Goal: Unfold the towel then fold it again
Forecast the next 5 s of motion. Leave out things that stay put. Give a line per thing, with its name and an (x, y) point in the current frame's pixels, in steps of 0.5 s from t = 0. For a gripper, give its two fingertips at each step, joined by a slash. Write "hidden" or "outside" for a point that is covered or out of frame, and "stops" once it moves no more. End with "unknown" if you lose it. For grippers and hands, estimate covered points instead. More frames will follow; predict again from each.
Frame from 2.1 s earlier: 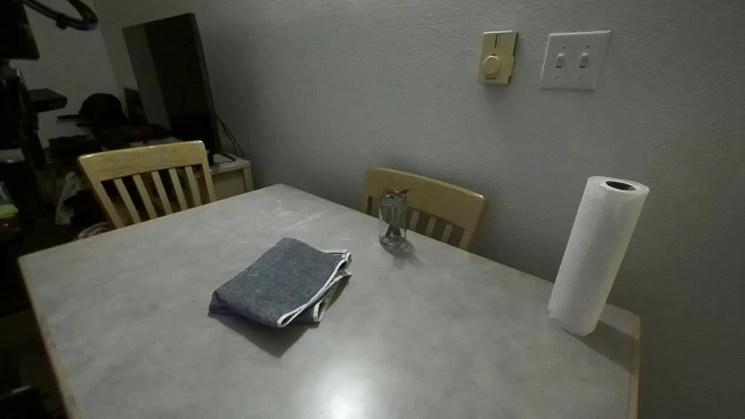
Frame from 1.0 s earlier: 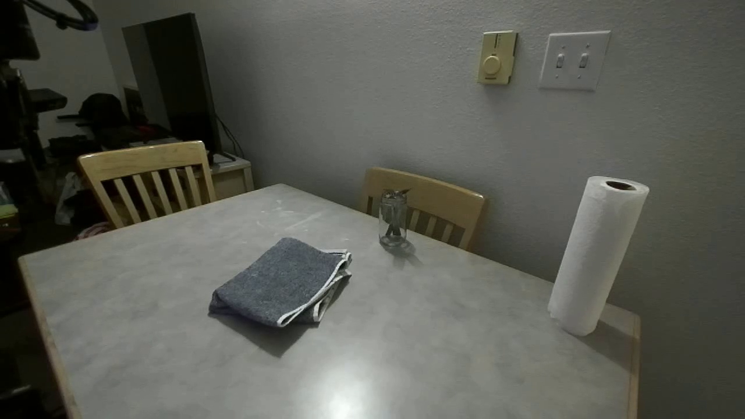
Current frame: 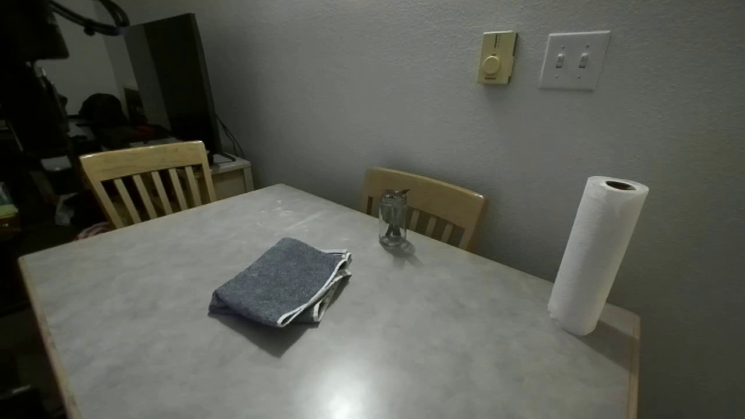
gripper: (75, 188)/(70, 166) (99, 227)/(97, 191) (105, 229)/(103, 192) (119, 219)/(118, 178) (157, 253)/(162, 204) (184, 269)/(188, 222) (177, 291)/(166, 245) (177, 313)/(147, 268) (189, 319)/(159, 275) (230, 325)/(196, 284) (243, 320)/(206, 282)

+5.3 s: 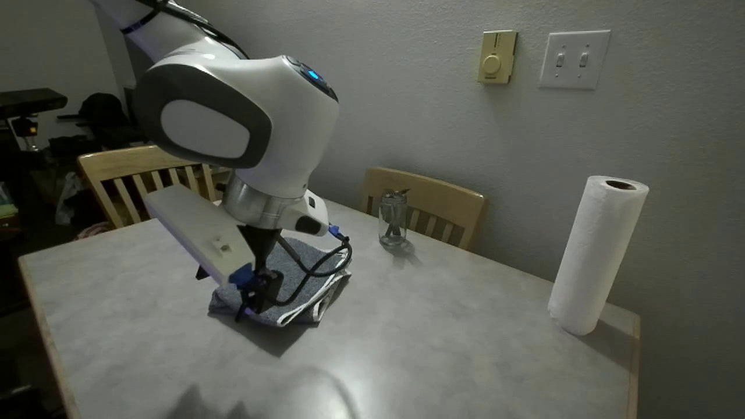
gripper: (242, 319)/(205, 281) (251, 321)/(216, 286) (266, 330)/(234, 295) (277, 333)/(248, 294) (285, 325)/(260, 286) (284, 330)/(260, 291) (280, 342)/(257, 302) (283, 340)/(260, 301) (304, 322)/(279, 285) (302, 324)/(276, 287) (298, 330)/(273, 293)

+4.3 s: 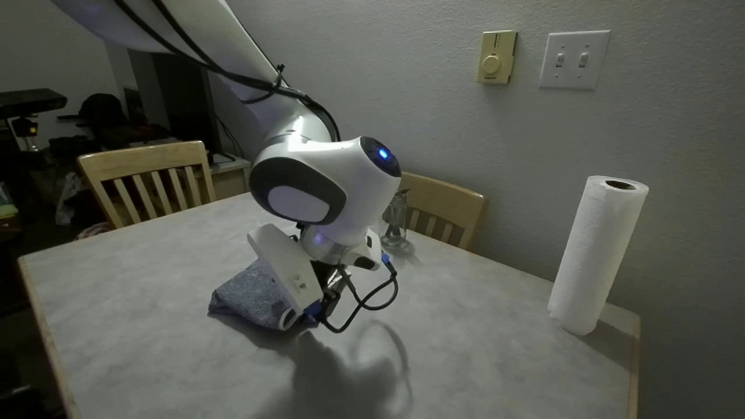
blue-gray striped towel: (283, 283) (283, 283) (283, 283) (282, 282) (280, 281) (278, 281) (275, 278) (271, 275) (267, 272) (264, 270) (260, 269)
gripper: (304, 320)/(278, 284) (299, 329)/(273, 292) (293, 326)/(274, 298) (283, 316)/(277, 308) (271, 300)/(269, 297) (255, 263)/(253, 262) (236, 246)/(233, 245) (228, 243)/(225, 242) (216, 240)/(213, 239) (206, 231)/(203, 230) (202, 238)/(200, 236)

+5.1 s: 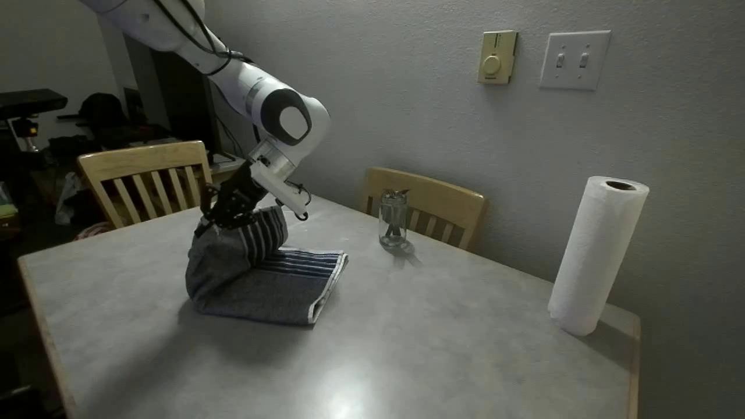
blue-gray striped towel: (260, 269) (256, 269) (253, 271) (251, 274) (248, 275) (244, 274) (241, 274) (240, 274) (241, 276) (241, 277) (257, 284)
gripper: (202, 238)/(199, 237) (193, 236)/(191, 235) (185, 234)/(183, 232) (186, 238)/(184, 237) (179, 245)/(176, 243) (170, 253)/(168, 252) (180, 256)/(158, 247) (210, 242)/(171, 229) (232, 272)/(207, 262) (239, 285)/(235, 284) (257, 291)/(257, 291)

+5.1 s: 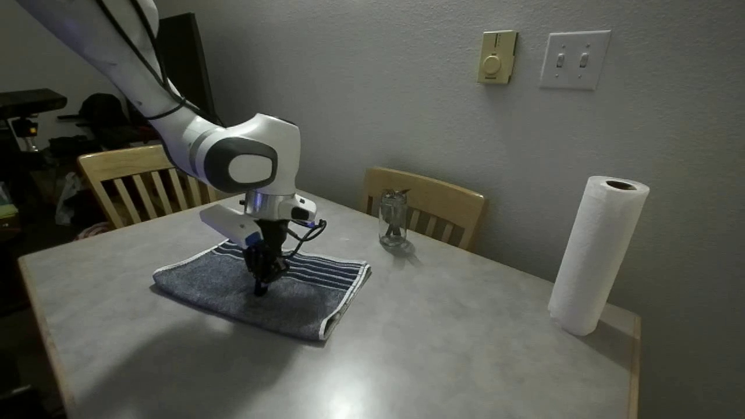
blue-gray striped towel: (263, 286) (274, 295) stops
gripper: (261, 294)/(261, 294) (265, 299)/(265, 299) (265, 300)/(265, 299) (264, 300)/(264, 298) (253, 307)/(250, 288) (244, 287)/(231, 262) (233, 275)/(211, 254) (220, 276)/(193, 257) (211, 272)/(180, 254) (211, 272)/(180, 254) (224, 261)/(198, 247)

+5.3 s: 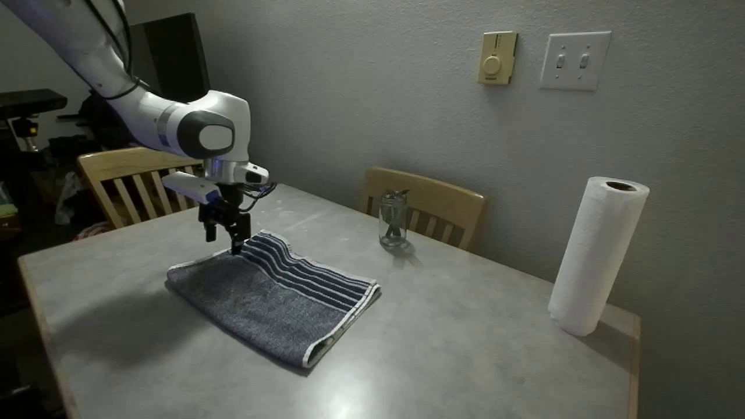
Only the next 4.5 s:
gripper: (236, 252)/(212, 240) (240, 248)/(220, 237) (235, 244)/(219, 237) (225, 240)/(211, 236) (222, 244)/(208, 241) (225, 252)/(211, 249) (233, 254)/(219, 253) (235, 252)/(221, 252) (236, 252)/(221, 252) (241, 252)/(227, 253)

